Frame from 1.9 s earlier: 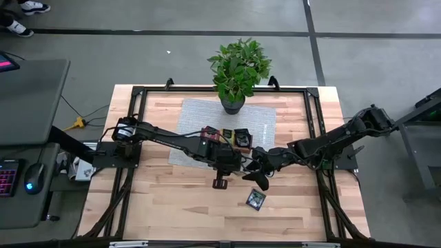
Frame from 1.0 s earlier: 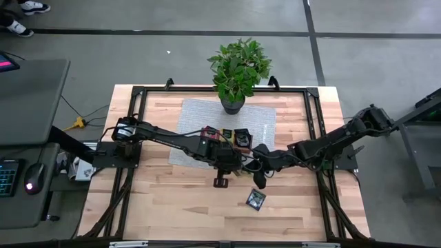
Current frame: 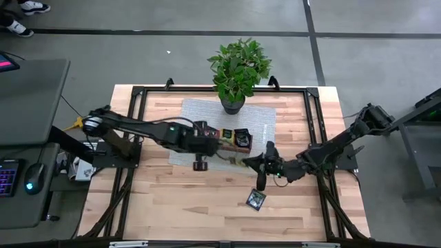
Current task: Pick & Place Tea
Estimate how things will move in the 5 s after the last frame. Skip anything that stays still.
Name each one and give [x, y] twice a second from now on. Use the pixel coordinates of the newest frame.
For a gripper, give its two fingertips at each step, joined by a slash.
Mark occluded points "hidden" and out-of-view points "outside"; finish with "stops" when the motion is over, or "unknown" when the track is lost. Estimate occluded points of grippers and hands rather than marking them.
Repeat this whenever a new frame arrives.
yellow-green tea packet: [238, 162] [244, 146] [248, 131] [241, 123] [238, 122] [235, 121] [236, 120] [236, 119] [237, 119] [236, 122] [232, 128]
robot's left gripper: [210, 146]/[210, 146] [220, 138]/[220, 138] [225, 123]/[225, 125] [219, 111]/[217, 125] [222, 111]/[219, 125] [226, 110]/[223, 124] [225, 111]/[224, 120] [225, 115]/[224, 116] [225, 115]/[225, 115] [229, 120]/[229, 120] [235, 130]/[235, 130]
robot's right gripper: [242, 161]/[242, 161] [253, 140]/[253, 140] [260, 132]/[260, 132] [253, 123]/[253, 123] [250, 119]/[250, 119] [247, 120]/[247, 120] [246, 121]/[246, 121] [245, 121]/[245, 121] [245, 121]/[245, 120] [251, 116]/[252, 105] [286, 104]/[288, 92]

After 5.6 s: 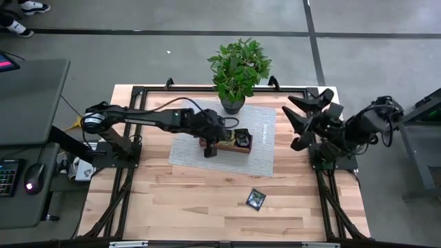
robot's left gripper: [225, 138]/[225, 138] [226, 135]/[226, 135] [226, 132]/[226, 132] [227, 134]/[227, 134] [227, 131]/[227, 138] [225, 131]/[225, 139] [229, 164]/[228, 168] [238, 189]/[238, 190] [256, 205]/[256, 205] [253, 206]/[253, 206] [250, 206]/[250, 206]
robot's right gripper: [282, 107]/[287, 97] [284, 112]/[289, 102] [284, 113]/[289, 104] [284, 113]/[289, 104] [284, 114]/[288, 105] [277, 124]/[282, 115] [270, 153]/[273, 147] [266, 179]/[268, 175] [270, 187]/[273, 184] [264, 195]/[267, 190] [263, 196]/[266, 191]

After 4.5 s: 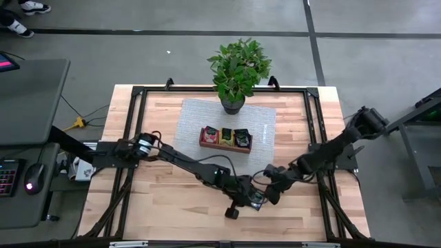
black tea packet: [256, 200] [256, 200] [256, 201] [257, 202] [258, 203] [258, 203] [258, 202] [258, 196] [255, 172] [248, 149] [243, 140]
robot's left gripper: [253, 206]/[253, 206] [250, 206]/[250, 206] [249, 206]/[249, 206] [247, 207]/[247, 207] [247, 206]/[247, 206] [247, 206]/[247, 206] [247, 198]/[246, 201] [236, 174]/[235, 177] [216, 164]/[215, 168] [210, 161]/[210, 164] [209, 162]/[208, 165]
robot's right gripper: [264, 195]/[267, 190] [263, 196]/[266, 191] [263, 198]/[266, 193] [261, 201]/[264, 196] [259, 203]/[262, 199] [260, 201]/[260, 201] [261, 200]/[261, 200] [260, 198]/[260, 198] [259, 179]/[259, 179] [251, 141]/[251, 141] [246, 136]/[246, 136]

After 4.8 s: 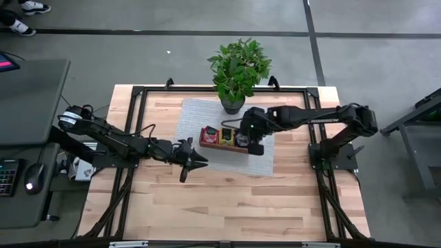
robot's left gripper: [209, 162]/[208, 165] [209, 162]/[208, 165] [209, 161]/[208, 165] [209, 161]/[208, 165] [208, 162]/[208, 165] [194, 150]/[193, 154] [180, 137]/[180, 140] [180, 135]/[180, 139] [180, 127]/[180, 131] [180, 125]/[181, 129] [181, 128]/[181, 132]
robot's right gripper: [245, 135]/[245, 135] [245, 139]/[245, 139] [246, 143]/[246, 143] [244, 143]/[244, 141] [241, 142]/[243, 135] [250, 141]/[252, 133] [267, 132]/[271, 124] [284, 129]/[284, 122] [284, 128]/[283, 122] [278, 127]/[280, 121] [274, 142]/[274, 134]

